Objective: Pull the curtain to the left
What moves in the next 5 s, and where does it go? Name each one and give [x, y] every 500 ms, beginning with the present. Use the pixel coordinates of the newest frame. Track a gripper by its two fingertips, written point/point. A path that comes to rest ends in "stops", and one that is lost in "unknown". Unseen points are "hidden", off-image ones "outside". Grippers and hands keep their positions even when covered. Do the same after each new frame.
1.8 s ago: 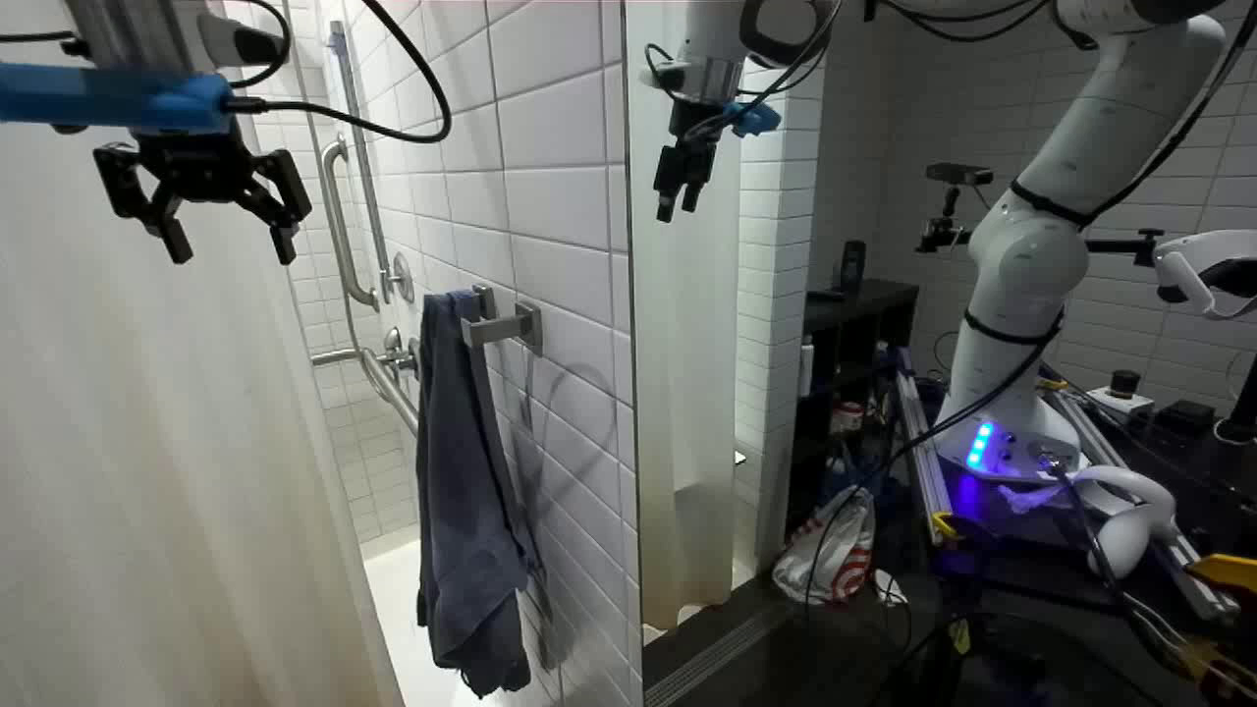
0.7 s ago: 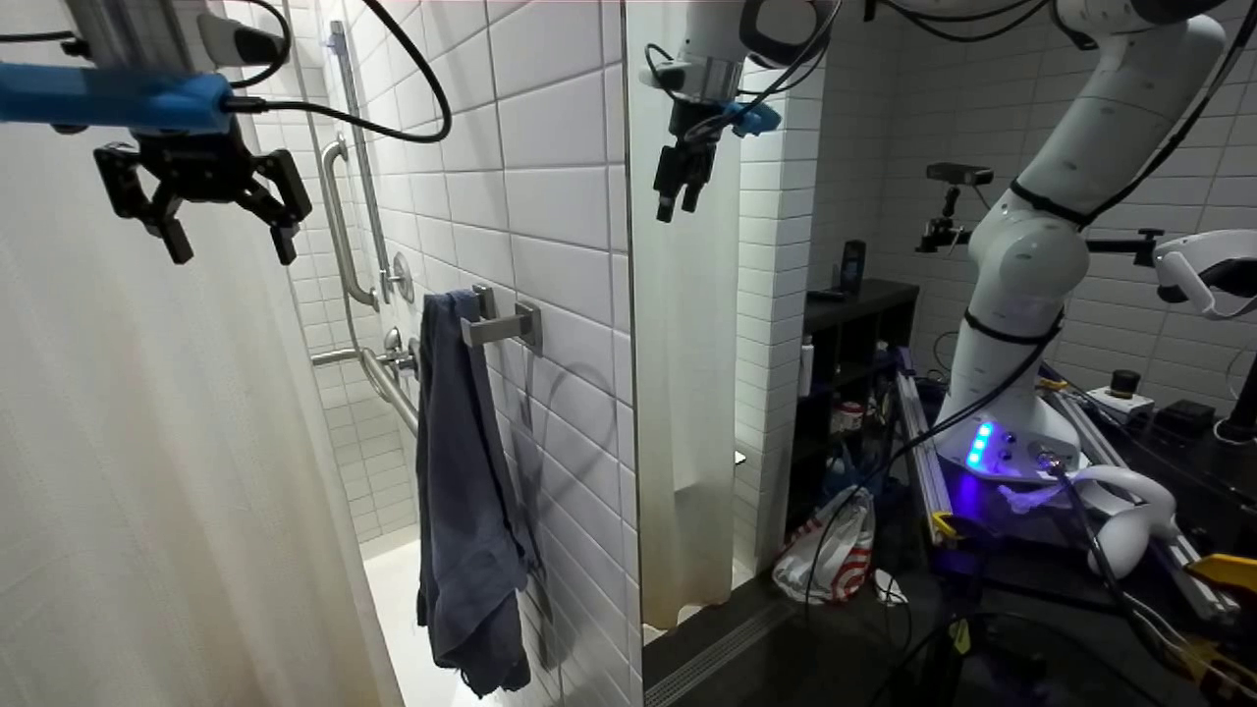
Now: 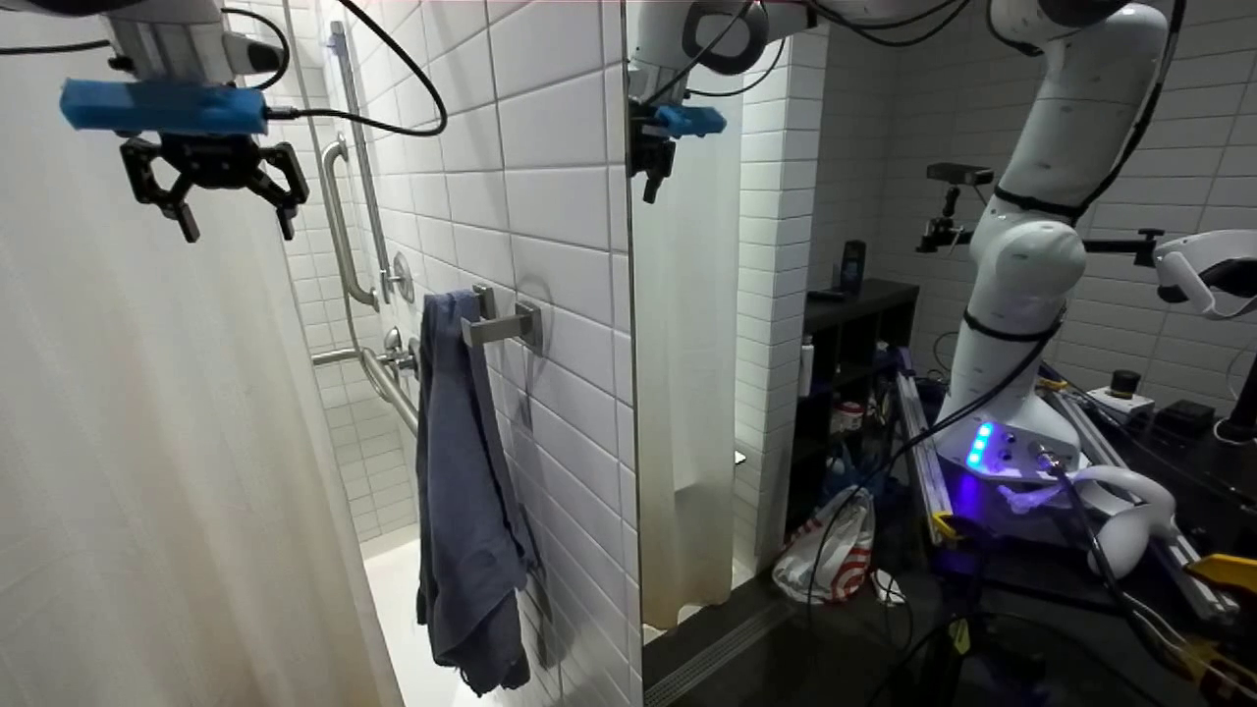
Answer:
white shower curtain: [161, 383] [161, 383] [161, 383] [161, 383] [161, 383] [161, 383] [160, 384] [158, 386] [156, 388] [148, 398] [139, 402]
black two-finger gripper: [192, 240]/[289, 238] [213, 225]/[298, 223] [222, 220]/[304, 217] [230, 216]/[310, 212] [233, 214]/[308, 208] [231, 213]/[301, 203] [233, 215]/[292, 204] [243, 221]/[280, 213] [248, 228]/[261, 225] [207, 239]/[215, 237] [180, 241]/[188, 241]

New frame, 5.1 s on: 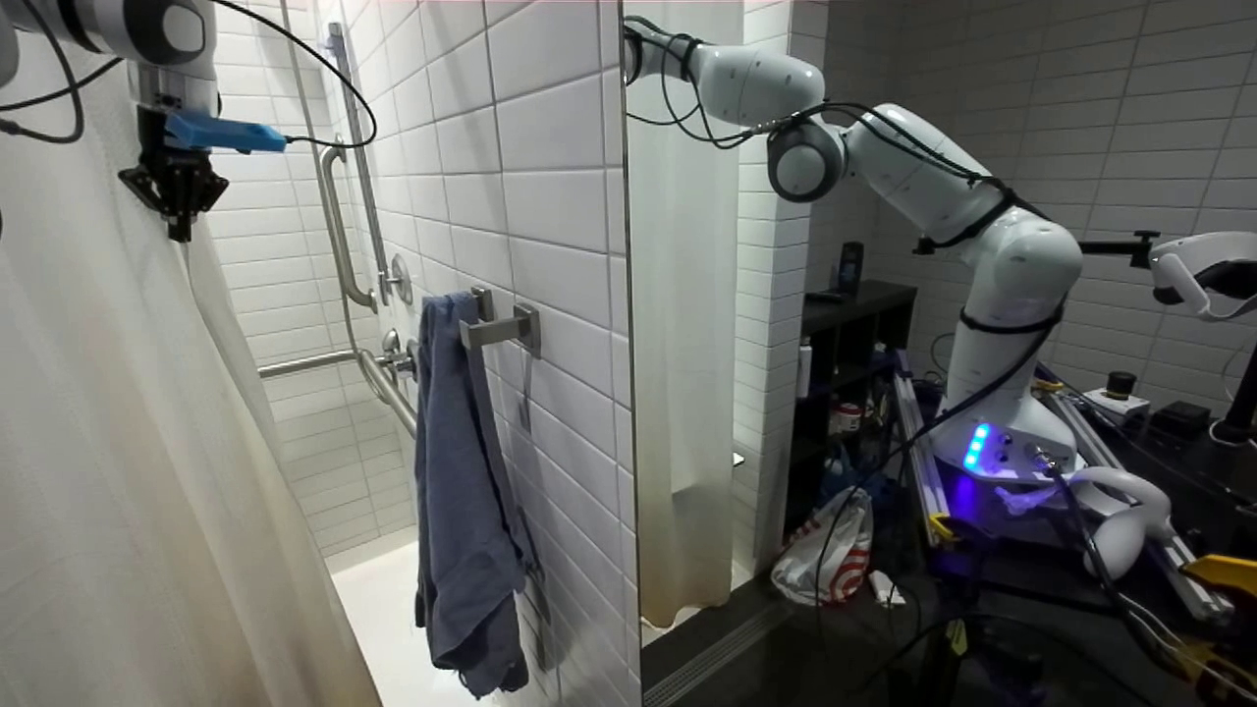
white shower curtain: [138, 403] [133, 405] [128, 410] [119, 424] [110, 432] [109, 432] [110, 432] [108, 432] [106, 435] [102, 470] [94, 537]
black two-finger gripper: [177, 242]/[185, 242] [166, 243]/[174, 243] [149, 244]/[157, 244] [116, 249]/[124, 249] [95, 251]/[103, 251] [98, 251]/[106, 251] [100, 251]/[108, 251] [99, 251]/[107, 251] [93, 252]/[101, 252] [65, 255]/[73, 255] outside

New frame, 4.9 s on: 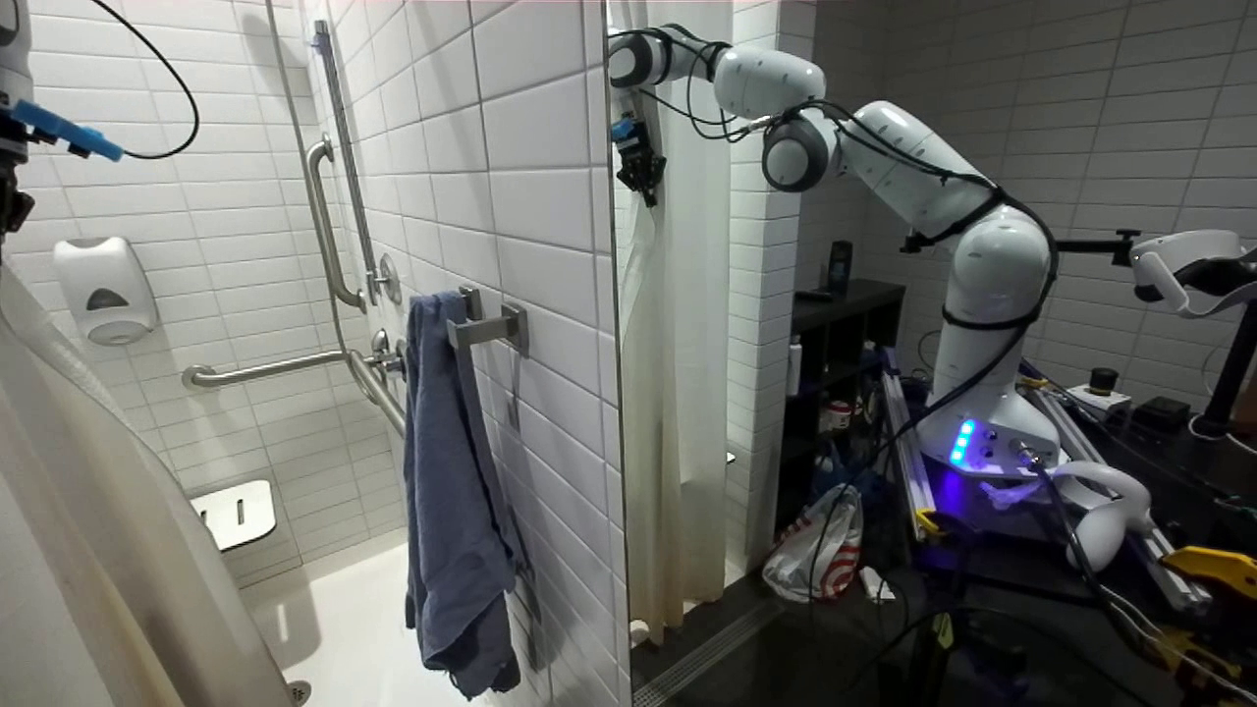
white shower curtain: [94, 534] [89, 553] [85, 566] [84, 570] [84, 570] [84, 570] [82, 576] [79, 583] [79, 583] [77, 581] [72, 592]

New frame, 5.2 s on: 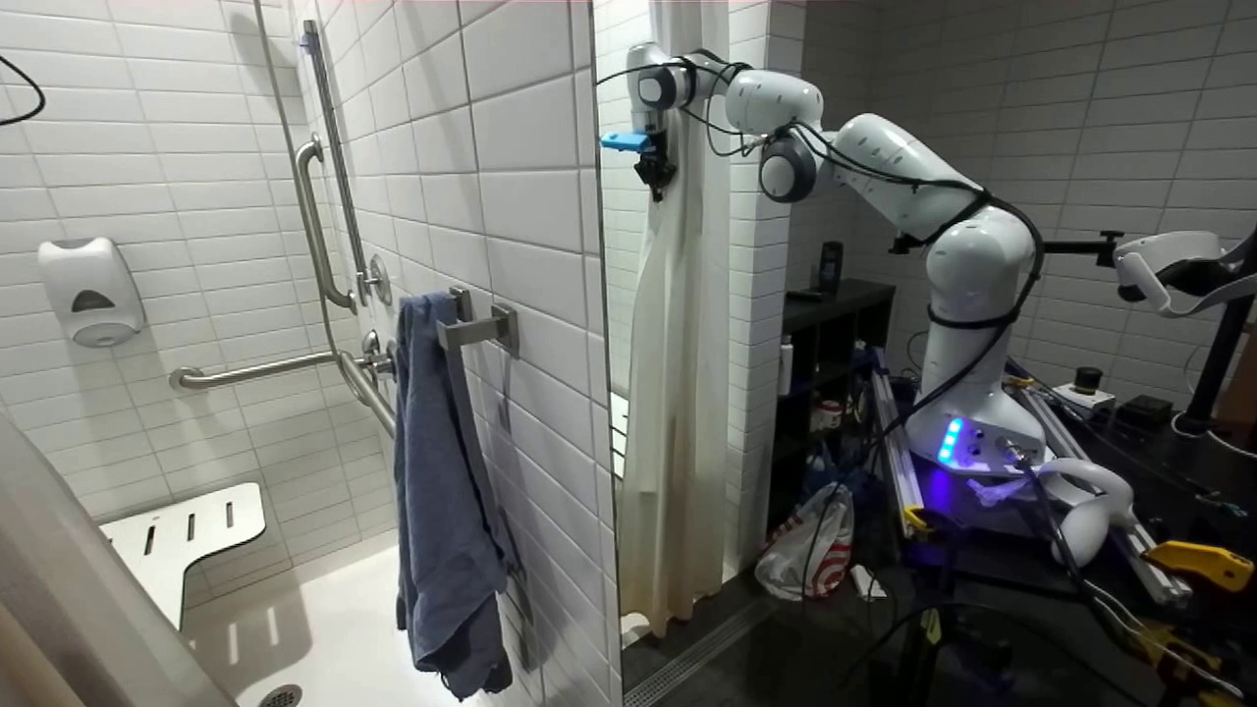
white shower curtain: [69, 599] [59, 628] hidden hidden hidden hidden hidden hidden hidden hidden hidden

